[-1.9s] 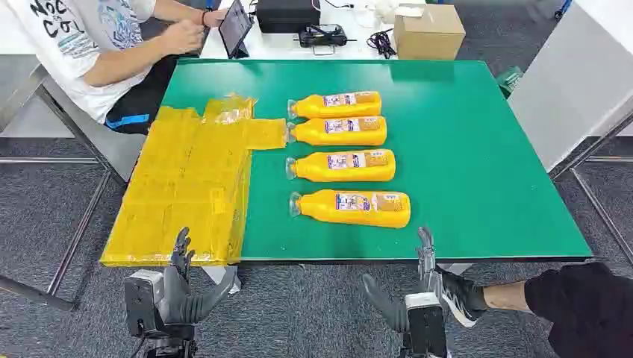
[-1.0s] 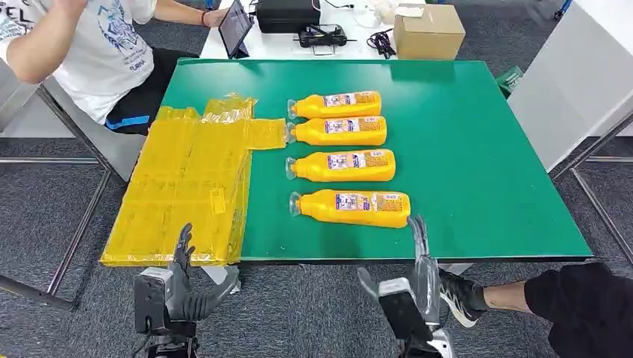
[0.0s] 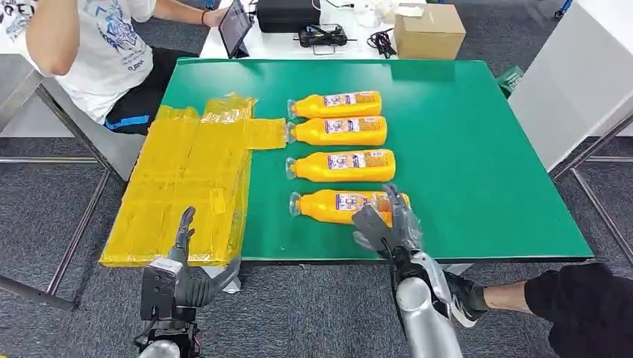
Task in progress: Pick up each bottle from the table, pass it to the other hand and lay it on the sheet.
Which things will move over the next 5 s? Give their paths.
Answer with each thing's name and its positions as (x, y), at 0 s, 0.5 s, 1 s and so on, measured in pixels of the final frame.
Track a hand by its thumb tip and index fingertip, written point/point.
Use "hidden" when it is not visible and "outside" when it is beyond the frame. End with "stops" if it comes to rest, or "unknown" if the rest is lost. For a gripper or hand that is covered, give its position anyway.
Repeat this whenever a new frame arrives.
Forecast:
orange detergent bottle: (352, 208) (345, 203) (337, 199) (334, 197) (334, 197) (334, 197) (334, 197) (334, 197) (334, 199) (332, 204) (327, 208)
left robot hand: (238, 259)/(193, 208) (240, 260)/(195, 209) (241, 261)/(196, 210) (242, 262)/(198, 213) (245, 264)/(203, 216) (248, 265)/(208, 216) stops
right robot hand: (355, 235)/(386, 186) (347, 231)/(373, 181) (339, 227)/(360, 175) (342, 216)/(362, 158) (351, 203)/(372, 152) (348, 198)/(360, 146) (334, 206)/(332, 155) (339, 214)/(330, 164) (355, 226)/(345, 178) (362, 235)/(353, 188) (362, 236)/(357, 191)

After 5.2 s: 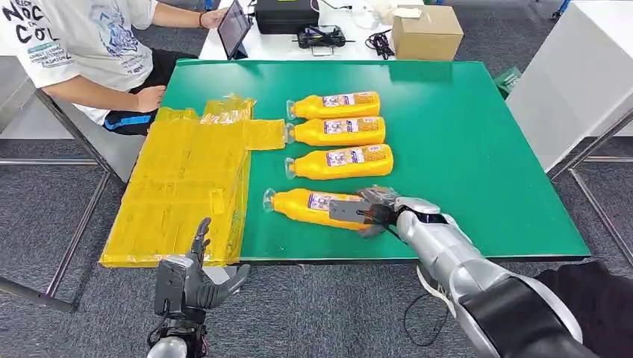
orange detergent bottle: (324, 209) (313, 189) (340, 140) (348, 155) (315, 203) (267, 237) (245, 256) (237, 267) (237, 268) (232, 266) (235, 261)
left robot hand: (248, 266)/(209, 219) (246, 266)/(206, 222) (244, 264)/(204, 221) (247, 265)/(216, 218) (253, 267)/(229, 216) (257, 269)/(233, 218) (257, 271)/(234, 221) (256, 271)/(234, 222) (253, 272)/(232, 224) (245, 271)/(228, 229) (252, 267)/(237, 231)
right robot hand: (360, 234)/(358, 192) (348, 218)/(351, 181) (359, 191)/(386, 146) (353, 210)/(395, 170) (322, 258)/(358, 216) (287, 288)/(311, 240) (269, 304)/(290, 255) (260, 317)/(281, 267) (257, 318)/(280, 267) (254, 314)/(277, 263) (249, 310)/(265, 246)

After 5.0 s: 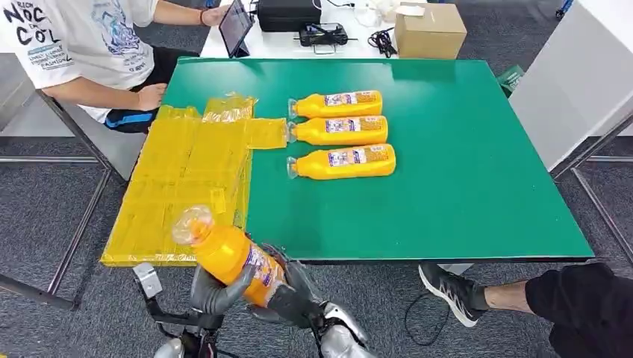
orange detergent bottle: (235, 261) (182, 228) (150, 183) (183, 192) (202, 201) (202, 209) (204, 213) (204, 213) (204, 213) (203, 201) (199, 141)
orange detergent bottle: (342, 162) (342, 162) (342, 162) (342, 162) (342, 162) (342, 162) (342, 162) (347, 173) (368, 217) stops
left robot hand: (252, 267)/(237, 231) (205, 227)/(161, 203) (175, 195)/(126, 165) (199, 207)/(184, 173) (211, 219)/(221, 183) (215, 227)/(226, 189) (228, 230)/(234, 185) (229, 208)/(222, 170) (175, 152)/(139, 126) (149, 164)/(108, 147) (183, 206)/(137, 174)
right robot hand: (249, 310)/(265, 246) (284, 265)/(289, 209) (352, 252)/(347, 158) (293, 251)/(311, 153) (251, 256)/(280, 157) (238, 265)/(264, 172) (230, 268)/(258, 178) (230, 268)/(255, 180) (241, 262)/(267, 176) (258, 258)/(287, 177) (300, 247)/(321, 184)
human hand on the left: (164, 84)/(166, 91) (164, 84)/(166, 91) (164, 84)/(166, 91) (164, 84)/(166, 91) (164, 85)/(166, 92) (164, 86)/(165, 93) (181, 89)/(183, 98) (291, 144)/(290, 156) (328, 213)/(317, 231) (287, 198)/(287, 224) (216, 132)/(211, 155)

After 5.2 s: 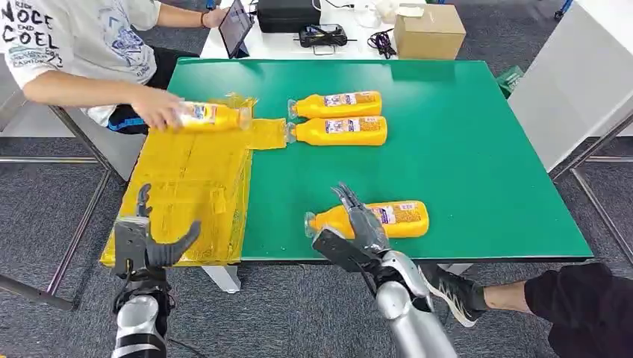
orange detergent bottle: (198, 117) (196, 102) stops
orange detergent bottle: (369, 221) (369, 221) (369, 221) (369, 221) (373, 223) (378, 226) (381, 228) (385, 230) (385, 230) (366, 226) (378, 182)
left robot hand: (197, 222)/(148, 185) (209, 232)/(163, 192) (213, 237)/(169, 196) (219, 241)/(177, 200) (225, 243)/(184, 202) (226, 243)/(185, 203) (226, 242)/(185, 203) (226, 243)/(186, 203) (228, 244)/(187, 203) (228, 244)/(188, 204) (239, 244)/(207, 203)
right robot hand: (316, 242)/(335, 187) (329, 247)/(343, 194) (344, 248)/(350, 193) (358, 250)/(354, 194) (369, 254)/(360, 197) (378, 255)/(370, 198) (384, 257)/(379, 201) (397, 259)/(393, 204) (404, 258)/(401, 209) (393, 258)/(389, 211) (386, 225)/(410, 181)
human hand on the left: (188, 106)/(181, 127) (188, 89)/(177, 101) (169, 51)/(162, 64) (157, 49)/(154, 62) (161, 85)/(158, 95) (158, 89)/(156, 97) (153, 91)/(153, 100) (157, 88)/(154, 99) (155, 94)/(154, 107) stops
human hand on the right: (226, 9)/(228, 15) (225, 8)/(228, 14) (206, 4)/(212, 7) (193, 1)/(200, 3) outside outside outside (193, 34)/(194, 42) (203, 46)/(201, 54) stops

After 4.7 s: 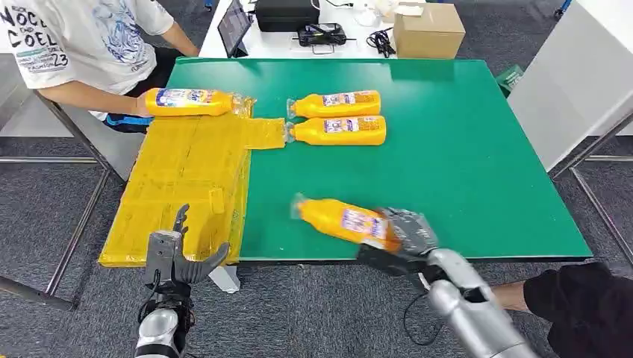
orange detergent bottle: (354, 225) (394, 153) (362, 190) (299, 218) (255, 247) (247, 262) (245, 263) (241, 262) (227, 245) (177, 188) (156, 161)
left robot hand: (228, 244)/(188, 205) (247, 243)/(220, 202) (259, 255)/(243, 200) (270, 262)/(254, 204) (271, 265)/(254, 211) (263, 267)/(245, 214) (259, 267)/(249, 221) (254, 267)/(247, 228) (246, 247)/(226, 216) (205, 196)/(162, 168) (174, 187)/(179, 129)
right robot hand: (386, 259)/(380, 211) (386, 203)/(430, 161) (357, 235)/(398, 199) (307, 271)/(333, 225) (270, 295)/(290, 244) (258, 310)/(278, 260) (255, 311)/(277, 262) (253, 312)/(274, 262) (257, 306)/(272, 242) (297, 257)/(305, 190) (358, 224)/(355, 135)
human hand on the left: (150, 97)/(151, 109) (150, 95)/(153, 111) (150, 93)/(152, 107) (160, 87)/(154, 101) (158, 88)/(154, 101) (158, 87)/(154, 100) (158, 87)/(154, 100) (157, 88)/(154, 100) (157, 86)/(155, 98) (188, 81)/(187, 92) (297, 114)/(290, 127)
human hand on the right: (201, 50)/(199, 57) (200, 48)/(199, 55) (204, 43)/(203, 51) (201, 6)/(207, 13) (228, 2)/(228, 10) outside outside outside outside outside outside

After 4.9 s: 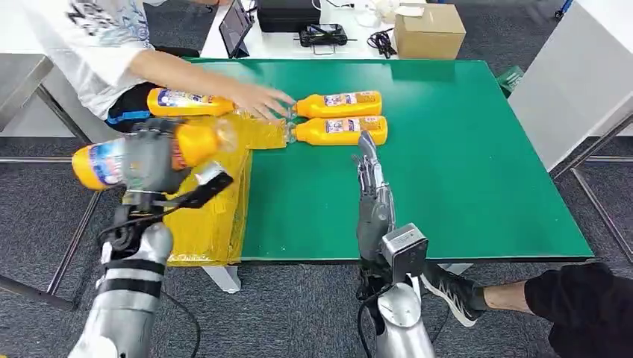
orange detergent bottle: (150, 155) (181, 182) (204, 204) (204, 209) (207, 214) (210, 216) (213, 218) (207, 200) (197, 168) (188, 141) (189, 132)
orange detergent bottle: (338, 131) (351, 181) (361, 221) stops
left robot hand: (168, 183)/(172, 122) (196, 203)/(205, 157) (218, 221)/(232, 186) (222, 228)/(237, 190) (235, 230)/(239, 183) (211, 198)/(194, 160) (186, 166)/(149, 138) (179, 166)/(130, 139) (184, 186)/(129, 154) (189, 203)/(130, 167) (195, 206)/(140, 169)
right robot hand: (363, 222)/(363, 133) (338, 228)/(326, 143) (315, 230)/(293, 153) (298, 223)/(279, 163) (292, 226)/(275, 167) (286, 223)/(288, 164) (279, 220)/(300, 161) (296, 225)/(319, 167) (331, 235)/(343, 179) (362, 244)/(363, 190) (379, 248)/(375, 194)
human hand on the left: (295, 102)/(288, 115) (305, 164)/(299, 178) (315, 205)/(309, 221) (291, 140)/(286, 156) (155, 27)/(173, 32) (155, 39)/(165, 46) (155, 52)/(158, 61) (155, 74)/(154, 89) (155, 103)/(152, 126) (155, 122)/(151, 150) (156, 106)/(152, 126)

